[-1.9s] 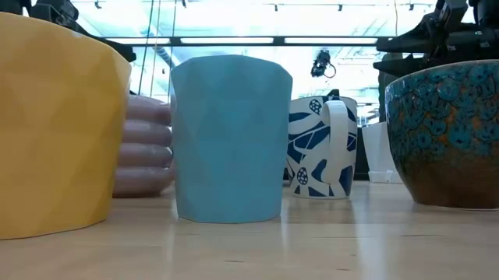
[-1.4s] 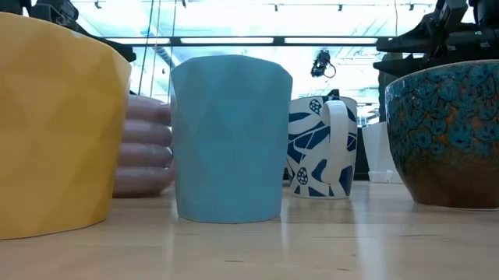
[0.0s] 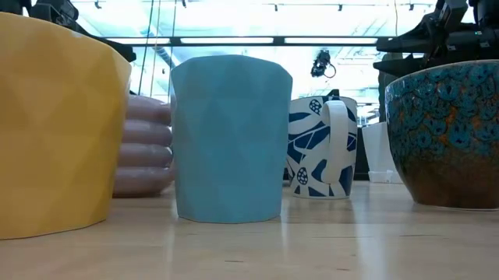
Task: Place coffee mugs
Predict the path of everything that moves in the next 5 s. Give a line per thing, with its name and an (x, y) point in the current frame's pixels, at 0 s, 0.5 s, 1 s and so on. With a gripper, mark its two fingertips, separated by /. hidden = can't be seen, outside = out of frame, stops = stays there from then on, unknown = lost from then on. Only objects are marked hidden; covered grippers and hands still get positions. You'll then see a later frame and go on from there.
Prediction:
robot's left gripper: (135, 56)/(132, 51) (135, 52)/(132, 43) (135, 49)/(131, 38) (136, 40)/(132, 30) (143, 45)/(139, 35) (148, 53)/(145, 46) (148, 53)/(145, 45) (148, 54)/(146, 46) (148, 51)/(148, 45) (145, 29)/(146, 25) (143, 23)/(144, 19)
robot's right gripper: (374, 50)/(371, 65) (374, 50)/(371, 66) (376, 26)/(375, 42) outside/(366, 12) (324, 6)/(323, 22) outside/(289, 14) (271, 9)/(273, 22) (288, 34)/(290, 48) (364, 48)/(363, 67) (453, 41)/(435, 62) outside/(471, 71)

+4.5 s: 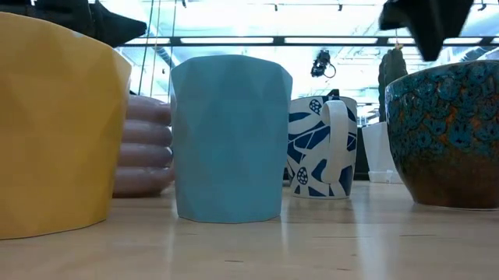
teal and brown glazed mug: (461, 134) (454, 135) (448, 137) (424, 123) (374, 85) (324, 47) (292, 75) (286, 115) hidden hidden hidden
robot's left gripper: (145, 29)/(146, 25) (143, 23)/(144, 19) (144, 27)/(145, 22) (145, 31)/(146, 26) (148, 46)/(145, 39) (141, 40)/(135, 30) (145, 53)/(143, 45) (150, 54)/(150, 49) (151, 61)/(153, 57) stops
robot's right gripper: (453, 41)/(435, 62) outside/(471, 71) (491, 104)/(464, 111) (488, 104)/(482, 106) (410, 39)/(405, 42) (339, 32)/(336, 34) (297, 68)/(295, 68) (288, 99)/(287, 99) (289, 115)/(288, 115) (292, 116)/(292, 117) (293, 118)/(292, 118)

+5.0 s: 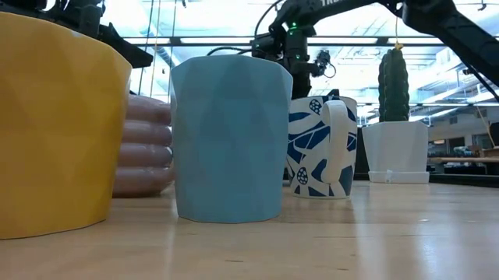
robot's right gripper: (293, 118)/(292, 118) (294, 122)/(293, 123) (296, 128)/(294, 128) (290, 114)/(287, 115) (287, 101)/(284, 103) (286, 104)/(285, 107) (285, 116)/(284, 119) (289, 119)/(287, 122) (293, 117)/(290, 121) (288, 105)/(286, 107) (283, 83)/(277, 90)

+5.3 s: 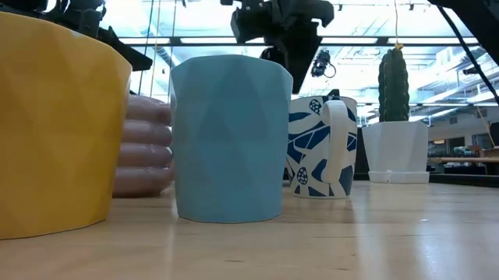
white mug with blue pattern: (321, 147) (321, 147) (319, 147) (315, 141) (309, 111) (306, 124) (304, 128) stops
robot's right gripper: (294, 94)/(285, 101) (309, 119)/(300, 125) (308, 134)/(306, 136) (308, 128)/(307, 128) (301, 101)/(300, 102) (300, 111)/(299, 111) (300, 119)/(299, 119) (299, 120)/(298, 120) (293, 110)/(290, 109) (294, 110)/(290, 108) (295, 113)/(292, 115)

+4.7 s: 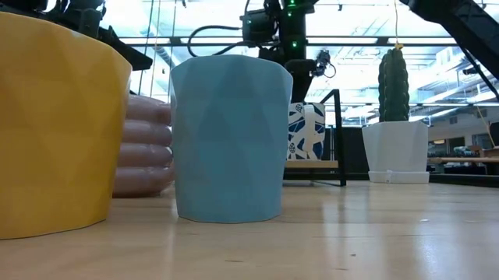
robot's right gripper: (295, 111)/(291, 110) (293, 116)/(291, 118) (297, 122)/(294, 124) (297, 123)/(295, 124) (297, 123)/(294, 124) (297, 123)/(294, 123) (298, 118)/(294, 119) (287, 93)/(284, 93) (251, 70)/(246, 77) (234, 82)/(231, 90) (229, 77)/(226, 87)

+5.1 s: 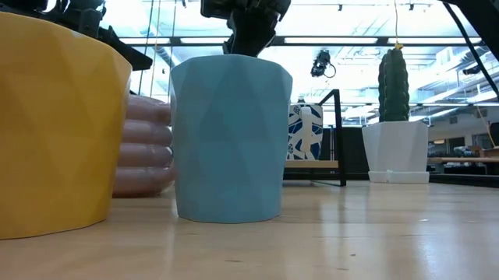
light blue faceted mug: (231, 138) (231, 138) (231, 138) (231, 138) (231, 138) (240, 139) (244, 102) (228, 44) (222, 61) (232, 90) hidden
robot's left gripper: (151, 64)/(152, 61) (151, 64)/(152, 61) (150, 66)/(152, 62) (149, 73)/(151, 68) (148, 77)/(150, 72) (148, 75)/(150, 71) (148, 75)/(150, 71) (148, 75)/(150, 71) (149, 75)/(150, 70) (149, 72)/(151, 68) (151, 55)/(153, 53)
robot's right gripper: (229, 76)/(225, 86) (240, 56)/(227, 70) outside/(224, 13) (258, 17)/(234, 39) (263, 36)/(237, 54) (288, 112)/(264, 115) (301, 84)/(297, 85) outside (224, 52)/(223, 52) (240, 92)/(239, 92) (246, 116)/(246, 116)

